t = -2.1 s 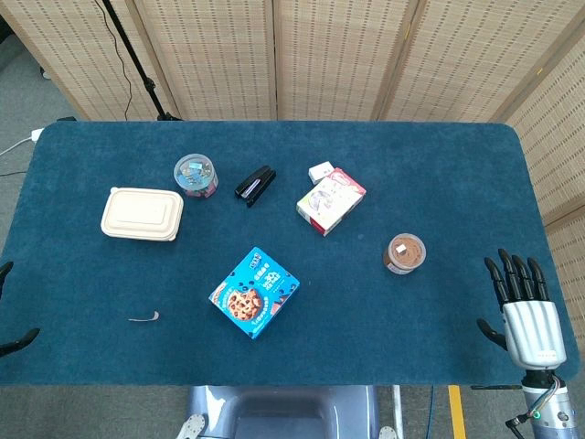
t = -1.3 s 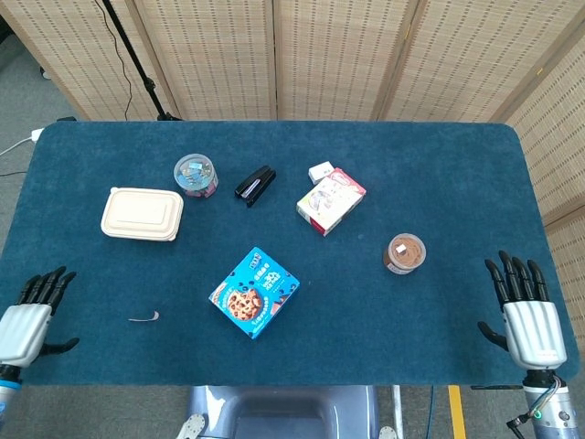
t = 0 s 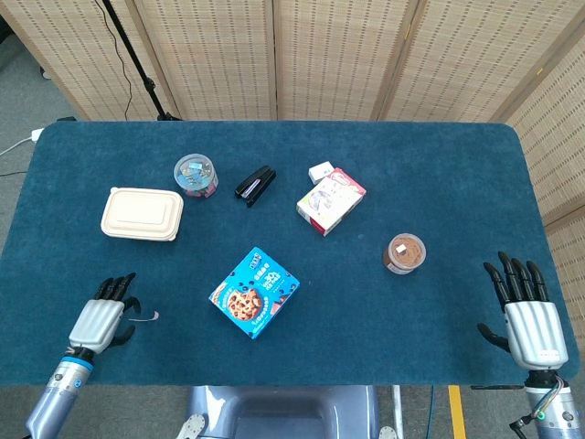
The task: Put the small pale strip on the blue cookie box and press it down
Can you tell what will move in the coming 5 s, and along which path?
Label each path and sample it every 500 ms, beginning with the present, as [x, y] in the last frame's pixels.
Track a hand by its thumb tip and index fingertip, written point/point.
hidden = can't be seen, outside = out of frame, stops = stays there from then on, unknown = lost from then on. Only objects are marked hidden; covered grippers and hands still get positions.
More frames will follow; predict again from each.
small pale strip: [146, 319] [146, 319] [146, 319] [146, 320] [146, 313] [165, 282] [211, 278] [241, 288] [256, 295] stops
left robot hand: [133, 327]/[139, 312] [135, 324]/[138, 317] [136, 322]/[138, 317] [137, 320]/[138, 317] [136, 311]/[137, 308] [155, 278]/[157, 274] [201, 273]/[206, 268] [233, 283]/[238, 279] [248, 290]/[257, 284] [243, 287]/[264, 269] [207, 278]/[230, 241]

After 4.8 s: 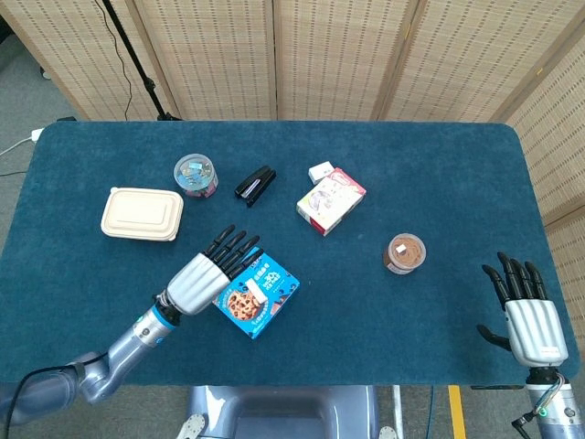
left robot hand: [235, 283]/[262, 251] [150, 270]/[166, 221] [80, 291]/[74, 231] [62, 295]/[48, 234] [62, 296]/[48, 235] [64, 298]/[50, 237] [66, 299]/[53, 238] stops
right robot hand: [477, 326]/[484, 266] [464, 325]/[463, 265] [415, 321]/[398, 269] [322, 284]/[316, 259] [267, 288]/[261, 262] [261, 294]/[254, 270] [256, 294]/[250, 271] [260, 297]/[255, 275] [264, 300]/[257, 277] [262, 306]/[253, 282] [267, 301]/[260, 278]

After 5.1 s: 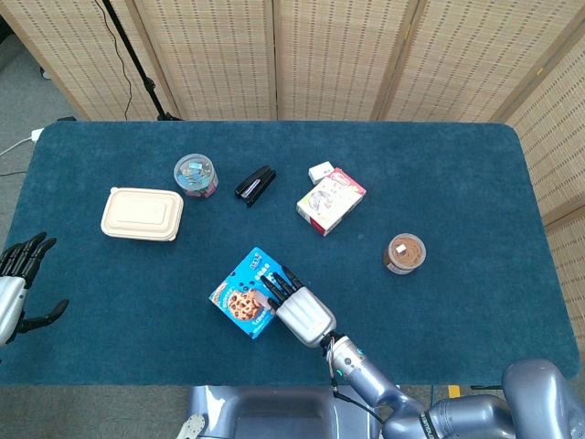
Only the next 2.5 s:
left robot hand: [68, 300]/[56, 240] [66, 299]/[53, 239] [67, 300]/[54, 239] [65, 301]/[52, 240] [65, 303]/[50, 240] [60, 320]/[41, 249]
right robot hand: [269, 299]/[261, 277] [267, 310]/[259, 287] [273, 301]/[267, 278] [268, 311]/[261, 288] [271, 280]/[272, 262] [381, 308]/[364, 253]

